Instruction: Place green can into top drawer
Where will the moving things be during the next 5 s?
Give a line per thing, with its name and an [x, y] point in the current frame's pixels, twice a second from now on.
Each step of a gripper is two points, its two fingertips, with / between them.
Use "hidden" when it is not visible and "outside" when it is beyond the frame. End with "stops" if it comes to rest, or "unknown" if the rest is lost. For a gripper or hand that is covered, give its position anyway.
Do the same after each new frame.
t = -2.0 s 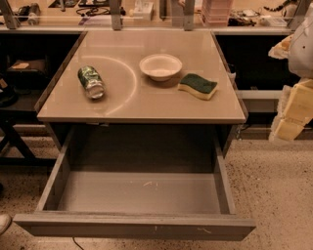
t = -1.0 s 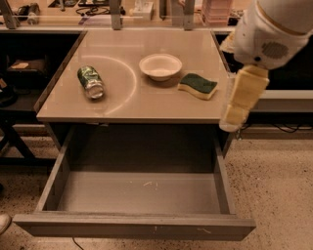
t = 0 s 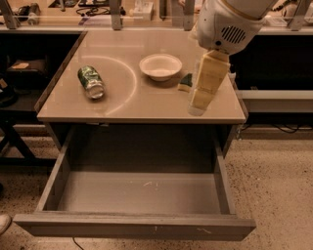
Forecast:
robot gripper with yellow fingers: [195, 113]/[189, 37] [185, 111]/[181, 37] [158, 101]/[161, 33] [142, 103]/[148, 34] [120, 107]/[133, 38] [104, 98]/[125, 36] [88, 89]/[116, 34] [70, 77]/[118, 32] [63, 75]/[113, 33] [59, 77]/[109, 35] [57, 78]/[107, 39]

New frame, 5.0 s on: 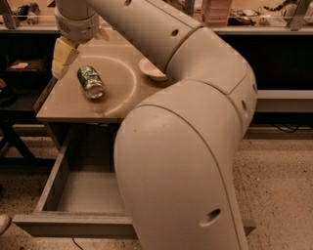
green can: [91, 83] [91, 83] [91, 83] [91, 83] [91, 83] [92, 81] [91, 80] [92, 80] [100, 83] [113, 88] [125, 94]
robot gripper with yellow fingers: [57, 78]/[107, 39] [64, 85]/[112, 49] [67, 91]/[114, 58] [68, 96]/[115, 65] [71, 100]/[117, 70] [79, 99]/[109, 78] [84, 97]/[105, 82] [87, 95]/[106, 80] [97, 99]/[114, 83] [109, 105]/[126, 88] [122, 111]/[138, 93]

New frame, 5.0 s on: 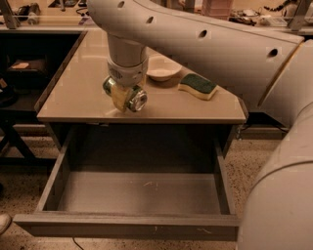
green can: [125, 94] [127, 110] [127, 129] [129, 145] [141, 168] [147, 173] [147, 171] [152, 171] [156, 172] [159, 175] [159, 175]
robot gripper with yellow fingers: [122, 111]/[138, 93] [123, 127]/[141, 109] [120, 147]/[141, 129] [120, 162]/[144, 145] [131, 183]/[155, 168] [137, 189]/[160, 174] [136, 187]/[159, 172] [142, 185]/[165, 172] [146, 187]/[169, 174] [148, 189]/[172, 177] [149, 189]/[172, 177]

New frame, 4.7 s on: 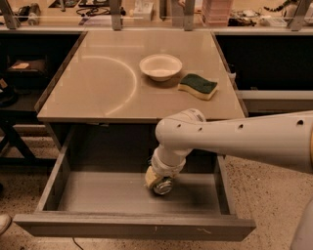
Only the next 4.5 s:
robot gripper with yellow fingers: [149, 189]/[172, 177] [149, 189]/[172, 177] [148, 189]/[173, 177] [140, 189]/[181, 176] [133, 189]/[189, 174] [135, 191]/[193, 174] [141, 194]/[199, 177] [145, 196]/[204, 179] [145, 195]/[205, 178] [202, 167]/[267, 150]

